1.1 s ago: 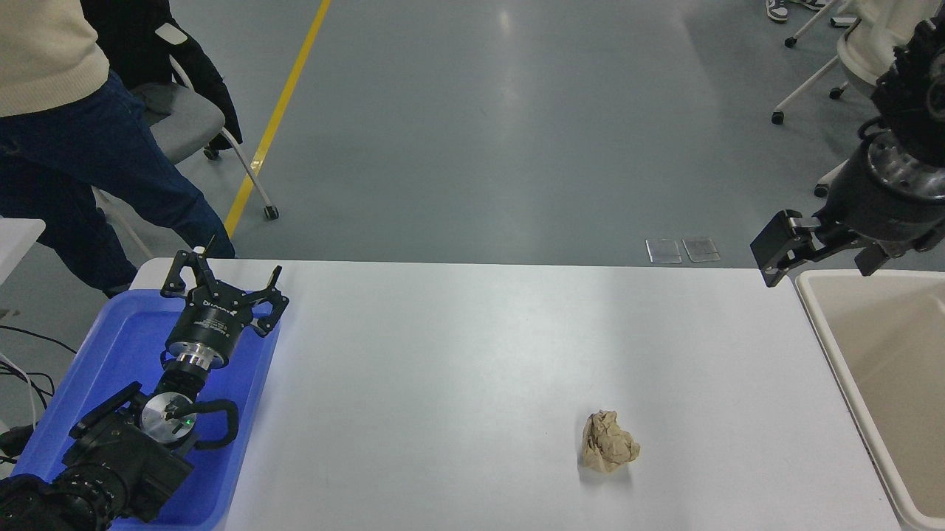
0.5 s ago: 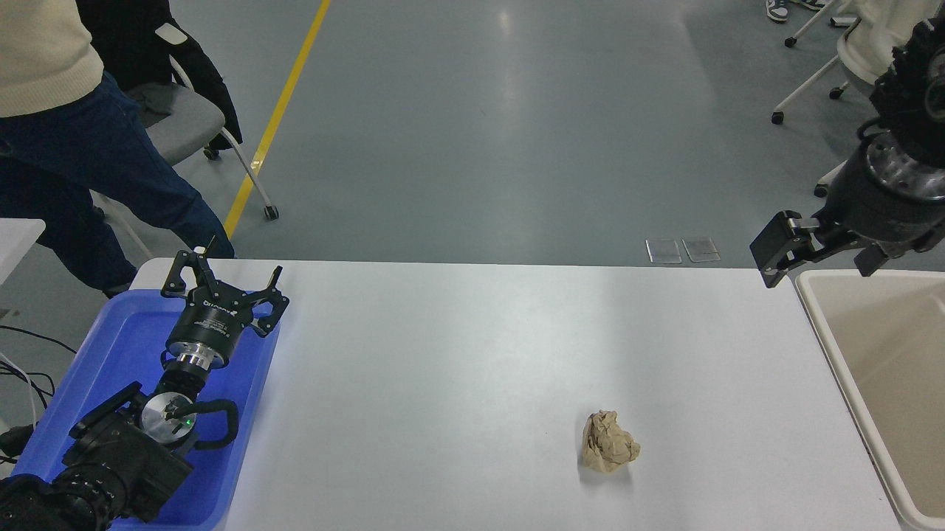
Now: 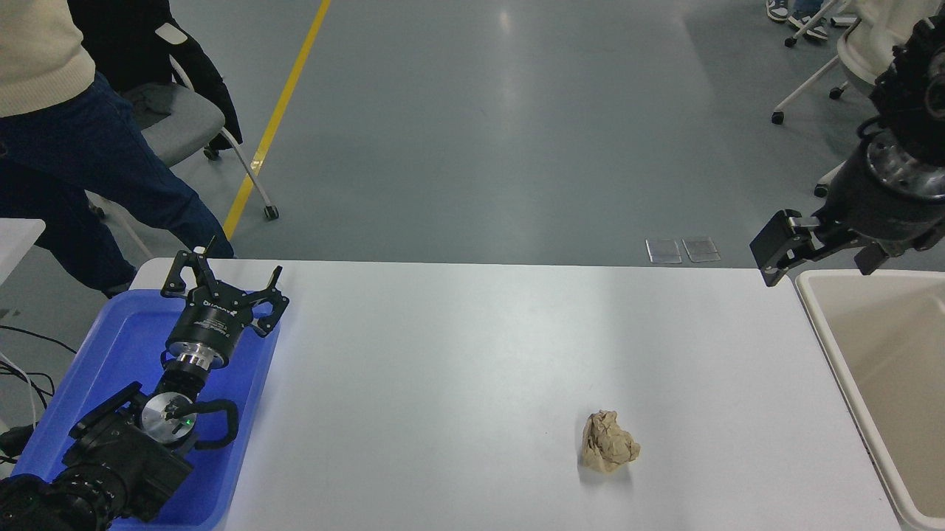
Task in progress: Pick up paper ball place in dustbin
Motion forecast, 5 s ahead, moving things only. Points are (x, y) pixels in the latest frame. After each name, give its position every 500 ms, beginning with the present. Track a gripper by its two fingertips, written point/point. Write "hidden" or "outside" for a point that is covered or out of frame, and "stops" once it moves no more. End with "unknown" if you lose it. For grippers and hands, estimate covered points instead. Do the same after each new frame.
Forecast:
crumpled brown paper ball: (608, 442) (608, 442) (608, 442) (608, 442) (608, 442) (608, 442) (608, 441) (631, 430) (673, 395) (721, 334) (760, 297)
robot's right gripper: (773, 276)/(861, 266) (774, 278)/(862, 268) (747, 287)/(831, 278) (632, 343)/(697, 336) (602, 398)/(659, 389) (583, 430)/(632, 422) (606, 443)/(606, 443) (625, 433)/(625, 433) (669, 423)/(669, 423) (710, 339)/(710, 339) (740, 294)/(740, 294)

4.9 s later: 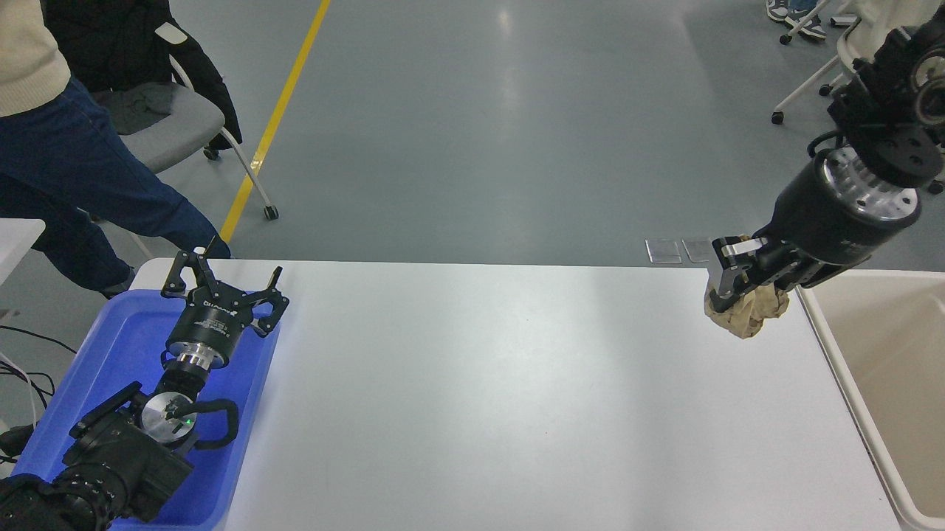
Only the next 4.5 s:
crumpled brown paper ball: (746, 302) (819, 278) (935, 298) hidden hidden hidden (942, 383) hidden hidden hidden
robot's right gripper: (735, 300)/(735, 300) (800, 277)/(800, 277) outside outside outside outside outside outside outside (936, 262)/(940, 320)

